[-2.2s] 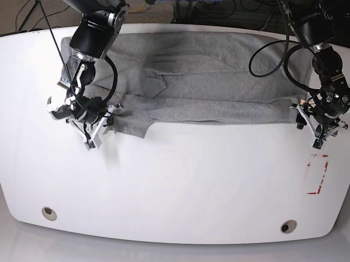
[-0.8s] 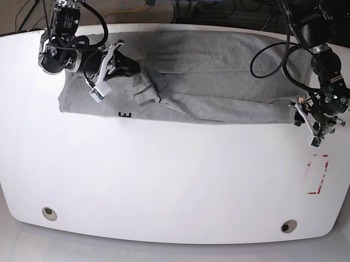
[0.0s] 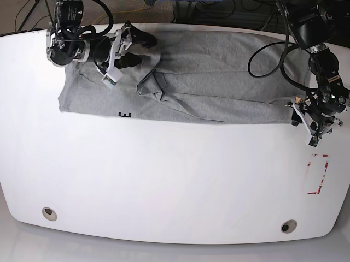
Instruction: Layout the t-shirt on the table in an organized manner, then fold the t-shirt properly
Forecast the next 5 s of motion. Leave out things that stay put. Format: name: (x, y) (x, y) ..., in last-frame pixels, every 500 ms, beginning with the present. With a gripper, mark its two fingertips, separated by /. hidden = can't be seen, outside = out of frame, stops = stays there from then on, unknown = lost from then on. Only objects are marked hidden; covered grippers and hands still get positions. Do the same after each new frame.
robot's left gripper: (309, 132)/(295, 127) (311, 133)/(297, 127) (311, 132)/(296, 127) (312, 134)/(297, 129) (330, 137)/(314, 134) (321, 127)/(307, 126) (304, 128)/(290, 126) (300, 122)/(287, 120) (303, 122)/(291, 120) (298, 122)/(295, 121) (305, 125)/(303, 124)
robot's right gripper: (151, 49)/(137, 64) (145, 70)/(130, 81) (167, 69)/(154, 81) (179, 57)/(167, 71) (154, 74)/(139, 91) (140, 79)/(123, 94) (140, 79)/(123, 94) (140, 79)/(123, 94) (143, 80)/(127, 94) (143, 80)/(127, 94) (142, 78)/(126, 91)

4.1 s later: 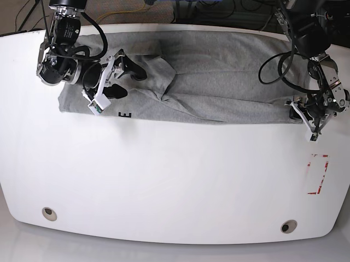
grey t-shirt: (183, 76) (186, 77) (189, 77) (191, 77) (192, 76) (193, 76) (193, 75) (207, 69) stops
robot's left gripper: (302, 122)/(292, 120) (298, 122)/(295, 121) (307, 124)/(305, 124) (311, 118)/(309, 117) (310, 108)/(308, 107) (309, 96)/(307, 95) (310, 90)/(308, 89) (331, 83)/(329, 83) (332, 82)/(325, 80) (335, 83)/(321, 78) (333, 82)/(318, 77)
robot's right gripper: (143, 80)/(127, 94) (143, 80)/(127, 94) (142, 78)/(126, 91) (143, 81)/(127, 94) (146, 82)/(130, 94) (149, 86)/(132, 98) (150, 91)/(133, 101) (149, 88)/(133, 97) (150, 88)/(133, 98) stops

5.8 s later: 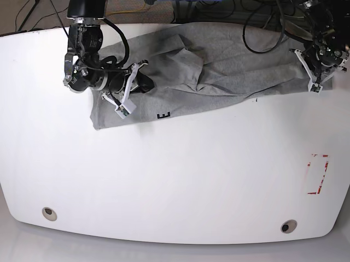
grey t-shirt: (208, 70) (203, 78) (191, 92) (184, 100) (186, 99) stops
robot's left gripper: (310, 72)/(307, 70) (306, 86)/(303, 85) (282, 118)/(279, 117) (275, 127)/(272, 125) (295, 133)/(285, 127) (301, 133)/(288, 125) (301, 96)/(287, 88) (295, 70)/(282, 61) (291, 63)/(278, 53) (290, 63)/(278, 52) (295, 66)/(283, 55)
robot's right gripper: (153, 88)/(151, 89) (156, 89)/(154, 90) (134, 103)/(133, 103) (125, 107)/(124, 107) (127, 108)/(126, 108) (130, 108)/(129, 109) (130, 108)/(129, 109) (131, 107)/(129, 107) stops

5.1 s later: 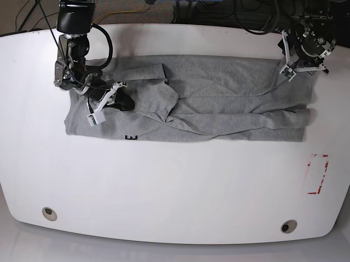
robot's left gripper: (297, 67)/(285, 57) (297, 64)/(286, 54) (293, 60)/(290, 57) (304, 70)/(302, 68) (311, 89)/(309, 88) (317, 108)/(315, 106) (318, 119)/(315, 117) (319, 117)/(316, 116) (316, 121)/(314, 119) (315, 127)/(308, 123) (328, 141)/(315, 133)

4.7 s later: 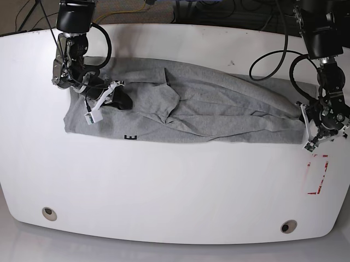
grey t-shirt: (183, 103) (183, 103) (183, 103) (183, 103) (183, 103) (183, 103) (183, 103) (181, 102) (174, 103) (168, 102) (163, 102)
robot's left gripper: (317, 133)/(306, 126) (338, 142)/(324, 137) (333, 117)/(321, 117) (320, 113)/(309, 114) (305, 119)/(295, 120) (297, 121)/(290, 121) (294, 119)/(292, 119) (289, 125)/(286, 123) (265, 126)/(262, 124) (234, 132)/(232, 130) (216, 129)/(214, 126)

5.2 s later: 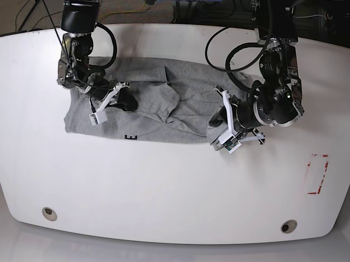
robot's left gripper: (213, 129)/(211, 126) (211, 137)/(201, 125) (192, 135)/(183, 122) (219, 146)/(209, 133) (241, 122)/(237, 116) (241, 112)/(236, 108) (239, 113)/(235, 109) (239, 113)/(235, 109) (239, 113)/(235, 109) (239, 113)/(235, 109) (231, 110)/(227, 106)
robot's right gripper: (134, 106)/(132, 106) (134, 106)/(132, 106) (134, 106)/(133, 106) (134, 107)/(133, 107) (133, 108)/(131, 108) (106, 124)/(104, 124) (77, 114)/(53, 110) (73, 105)/(55, 96) (93, 111)/(75, 103) (104, 107)/(89, 102) (88, 101)/(86, 101)

